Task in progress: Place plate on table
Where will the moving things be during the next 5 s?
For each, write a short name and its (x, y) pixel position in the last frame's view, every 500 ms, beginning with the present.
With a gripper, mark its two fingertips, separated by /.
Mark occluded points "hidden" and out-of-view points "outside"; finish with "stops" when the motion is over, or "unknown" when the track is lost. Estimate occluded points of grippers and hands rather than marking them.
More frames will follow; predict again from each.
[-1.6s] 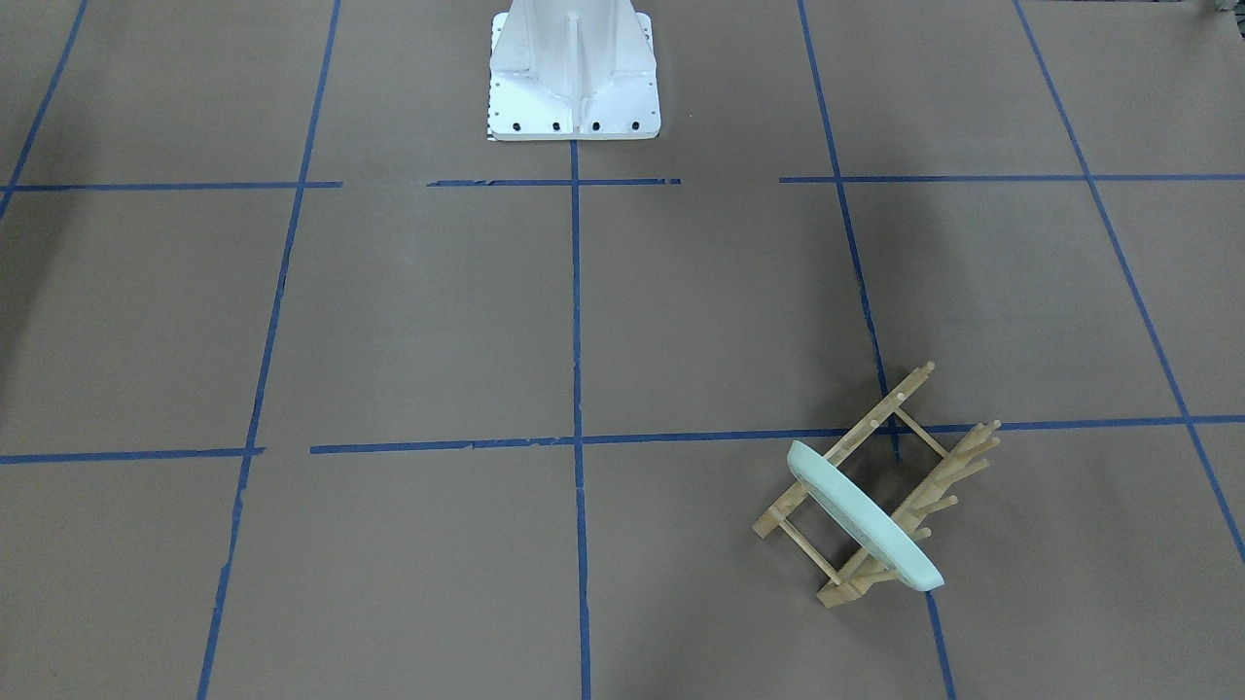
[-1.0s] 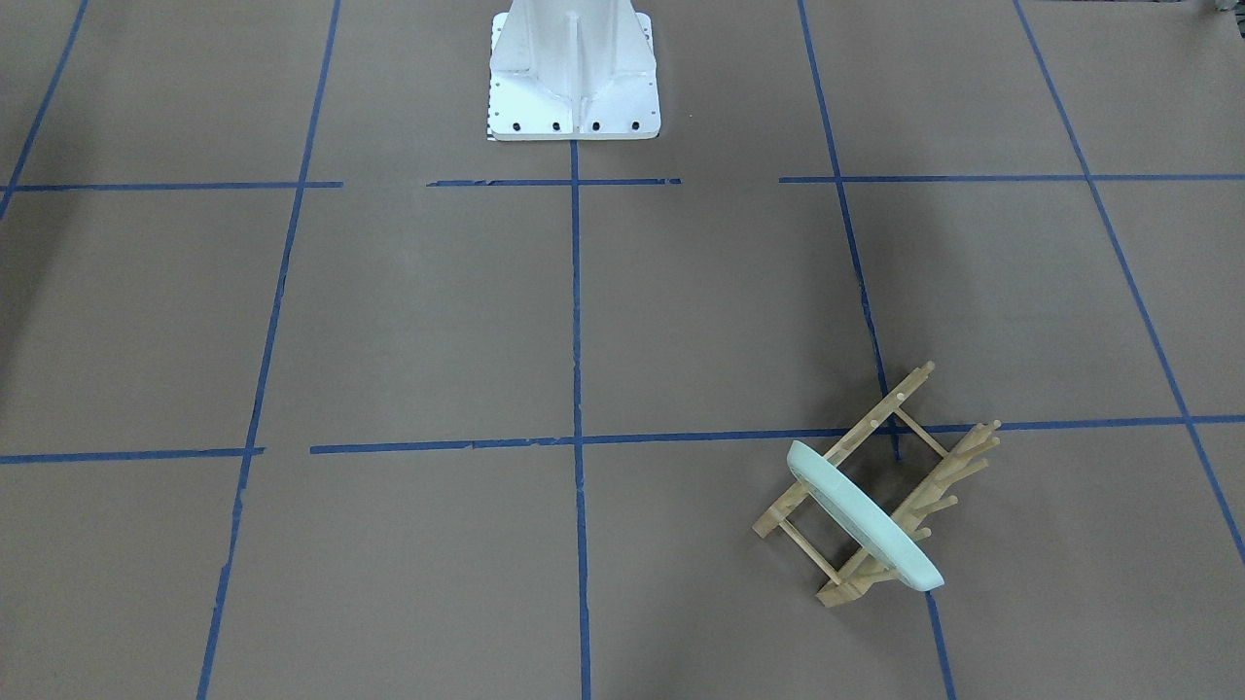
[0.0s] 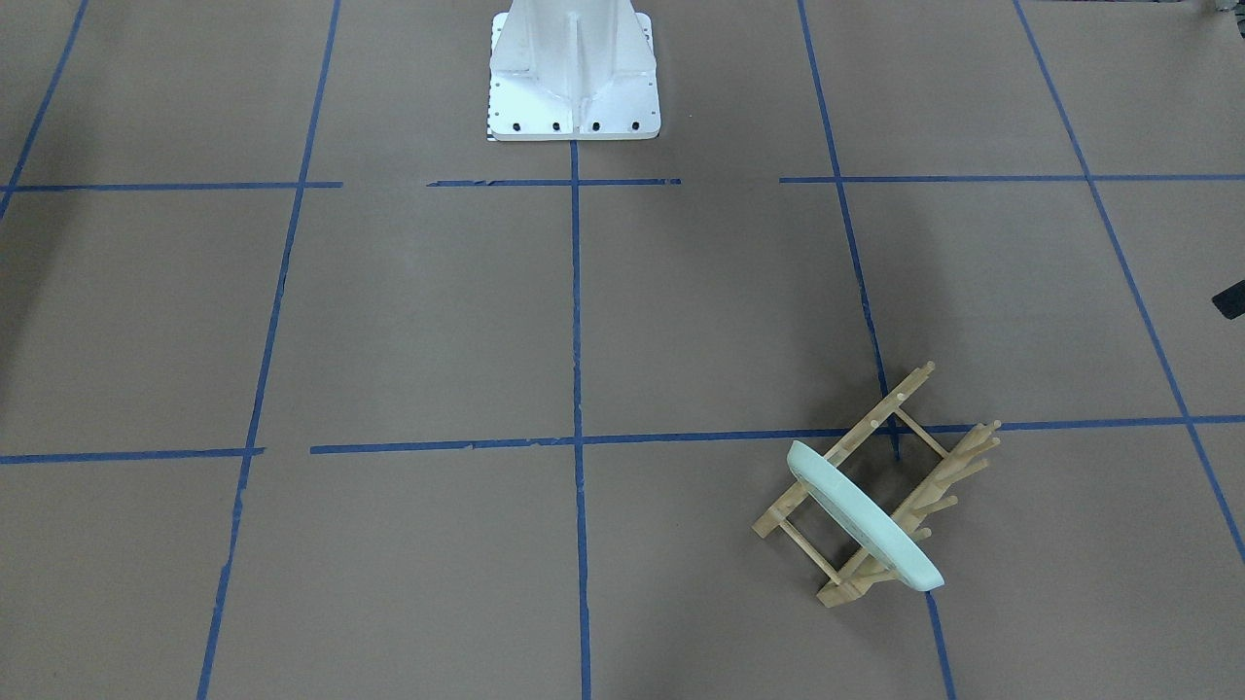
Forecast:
light green plate: (864, 515) (864, 515) (864, 515) (864, 515) (864, 515) (864, 515) (864, 515) (886, 505) (922, 457) (894, 392) (809, 331)
robot's left gripper: outside/(1213, 314) (1095, 404)/(1057, 393) (921, 439)/(911, 446) (870, 464)/(842, 475) (876, 480)/(850, 493) (878, 493)/(856, 504) (871, 509)/(861, 514) (885, 497)/(884, 497) (957, 441)/(957, 441) (847, 360)/(846, 360) (697, 305)/(696, 306)

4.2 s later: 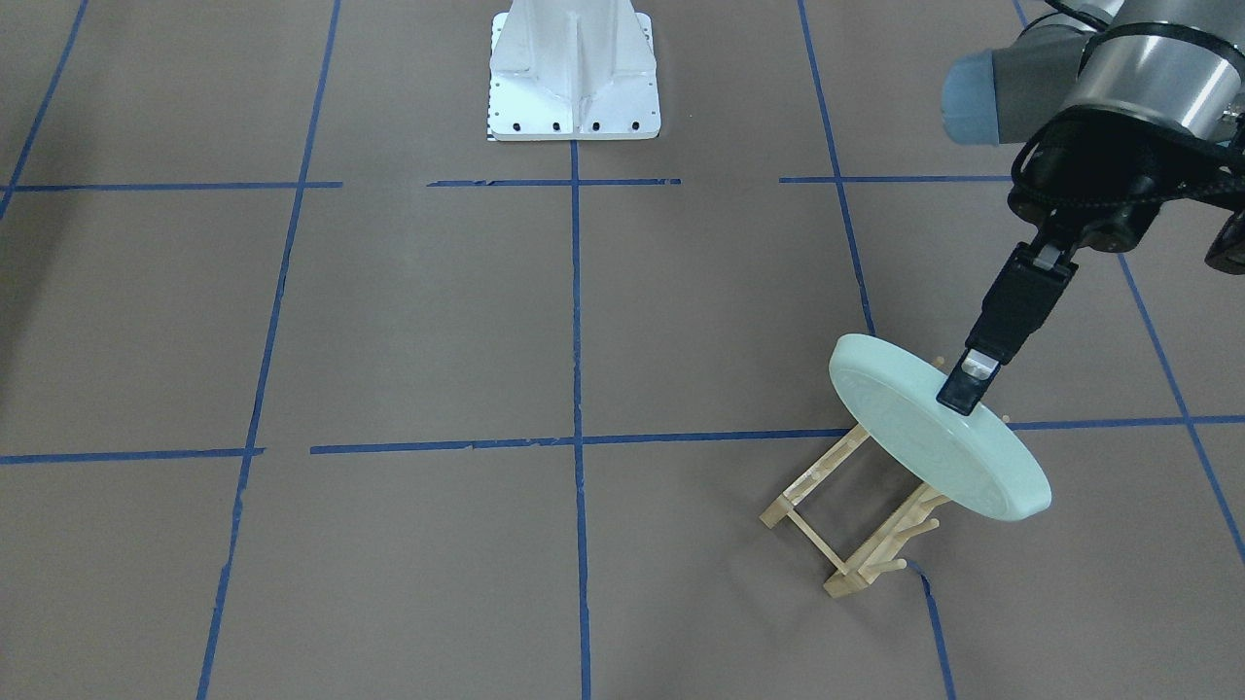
light green plate: (940, 426) (855, 364) (771, 303) (713, 262) (724, 277) (734, 291) stops
robot's left gripper: (950, 407)/(950, 407) (757, 335)/(756, 336) (679, 296)/(677, 297) (662, 297)/(660, 298) (694, 313)/(691, 316) (738, 306)/(684, 336) (945, 338)/(862, 353) outside outside outside outside

